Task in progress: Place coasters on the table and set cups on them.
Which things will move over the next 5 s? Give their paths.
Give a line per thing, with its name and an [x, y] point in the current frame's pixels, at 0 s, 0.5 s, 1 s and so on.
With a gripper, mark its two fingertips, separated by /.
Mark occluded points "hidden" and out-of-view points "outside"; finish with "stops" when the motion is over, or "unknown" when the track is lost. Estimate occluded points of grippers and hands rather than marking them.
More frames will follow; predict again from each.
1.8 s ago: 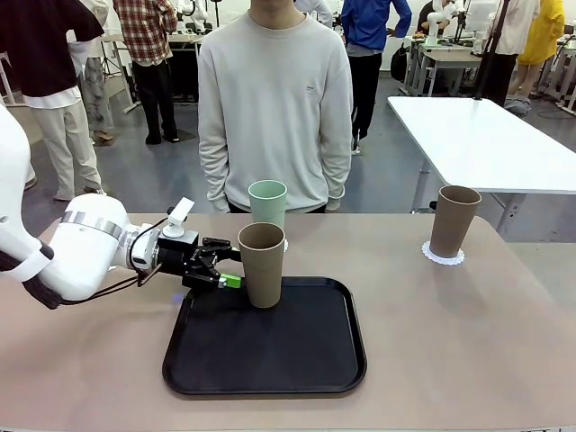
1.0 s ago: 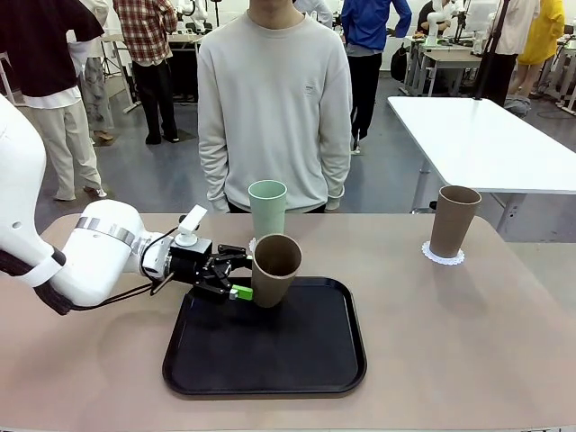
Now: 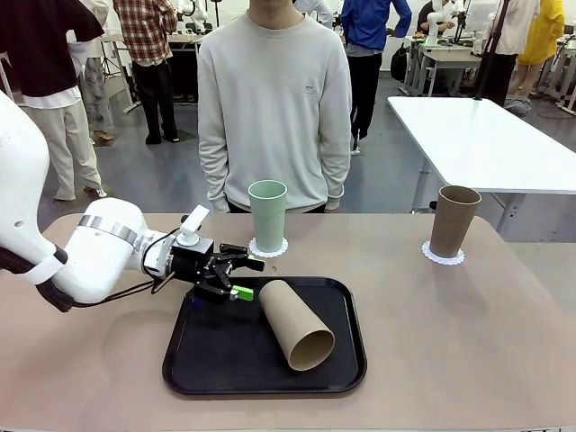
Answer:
light brown cup: [297, 326] [297, 326] [297, 326] [297, 326] [297, 326] [297, 326] [296, 330] [297, 335] [281, 309] [231, 243] [181, 177]
robot's left gripper: [252, 296]/[263, 268] [220, 294]/[242, 256] [209, 258]/[244, 216] [221, 292]/[259, 261] [249, 301]/[286, 273] [253, 307]/[289, 279] [267, 325]/[304, 300] [262, 332]/[291, 314] [284, 323]/[286, 321] [286, 225]/[304, 203] [199, 135]/[208, 122]

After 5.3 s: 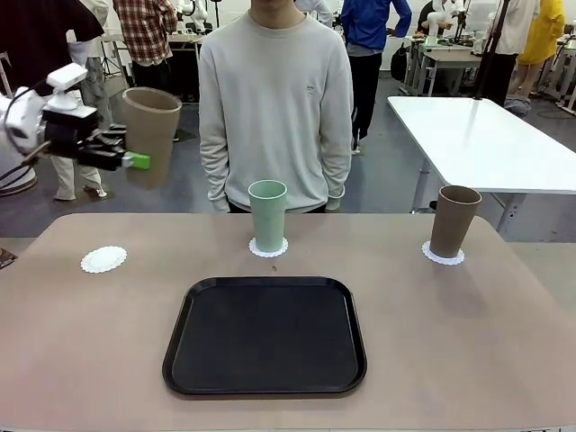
light brown cup: [150, 137] [129, 148] [109, 159] [90, 171] [82, 192] [79, 201] [86, 208] [88, 215] [86, 220] [86, 224] [88, 226]
robot's left gripper: [151, 162]/[163, 146] [116, 177]/[129, 161] [117, 177]/[129, 161] [78, 192]/[91, 178] [75, 210]/[88, 199] [83, 216]/[96, 205] [85, 220]/[99, 209] [91, 241]/[106, 225] [84, 239]/[100, 222] [91, 243]/[106, 226] [92, 246]/[107, 228]

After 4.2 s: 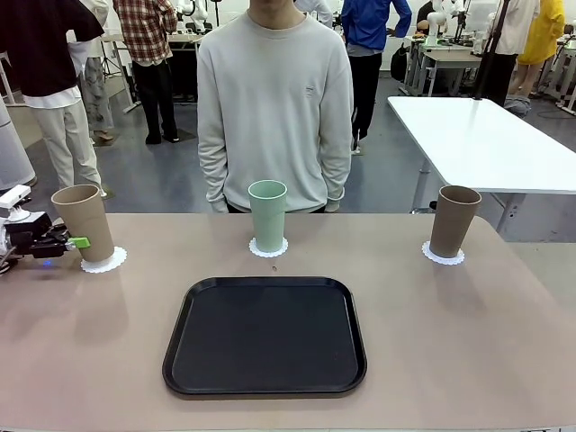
robot's left gripper: [88, 242]/[103, 224] [91, 243]/[106, 226] [92, 247]/[108, 230] [90, 251]/[108, 231] [90, 256]/[107, 235] [71, 261]/[91, 240] [37, 240]/[57, 219] outside/[28, 214] [4, 240]/[22, 203] stops

